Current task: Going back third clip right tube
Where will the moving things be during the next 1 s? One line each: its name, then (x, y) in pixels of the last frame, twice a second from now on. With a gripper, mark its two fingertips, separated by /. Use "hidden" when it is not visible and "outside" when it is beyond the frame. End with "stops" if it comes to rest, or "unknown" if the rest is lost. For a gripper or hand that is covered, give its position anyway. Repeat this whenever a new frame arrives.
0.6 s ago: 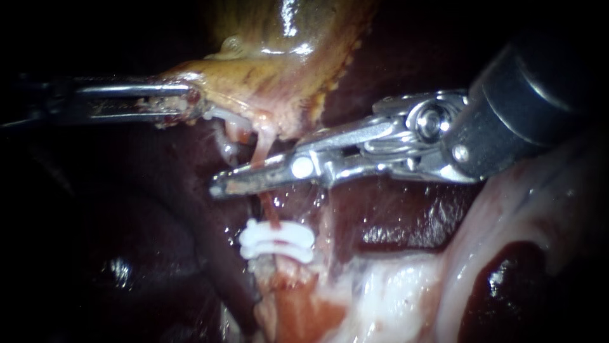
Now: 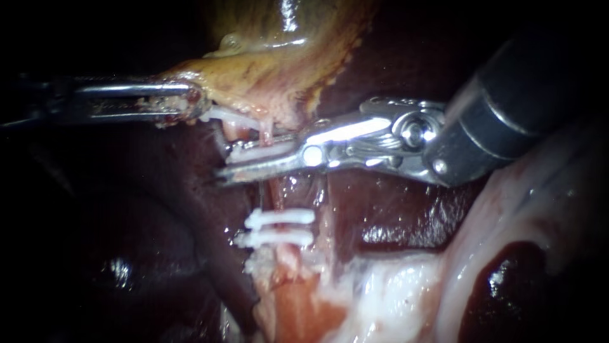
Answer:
white surgical clip: (261, 152) (273, 155) (273, 157)
right gripper: (229, 148)/(218, 178) (269, 134)/(258, 181) (342, 154)/(339, 214)

